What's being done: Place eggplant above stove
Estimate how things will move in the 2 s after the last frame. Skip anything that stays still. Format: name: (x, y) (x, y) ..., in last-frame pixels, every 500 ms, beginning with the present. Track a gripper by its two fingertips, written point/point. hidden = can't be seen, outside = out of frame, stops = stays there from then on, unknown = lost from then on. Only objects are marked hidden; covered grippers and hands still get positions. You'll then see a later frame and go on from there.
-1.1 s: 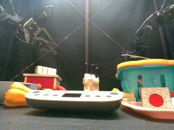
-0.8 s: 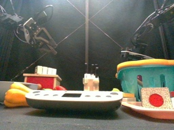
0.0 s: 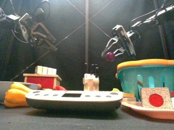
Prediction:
purple toy eggplant: (108, 56) (89, 69) (95, 80) (94, 86) (93, 89)
left gripper: (55, 40)/(57, 50) (53, 42)/(53, 52) (53, 43)/(53, 52) (53, 44)/(53, 53) (53, 44)/(53, 53)
right gripper: (103, 55)/(111, 56) (83, 68)/(92, 69) (88, 79)/(96, 79) (86, 86)/(94, 85) (85, 89)/(93, 89)

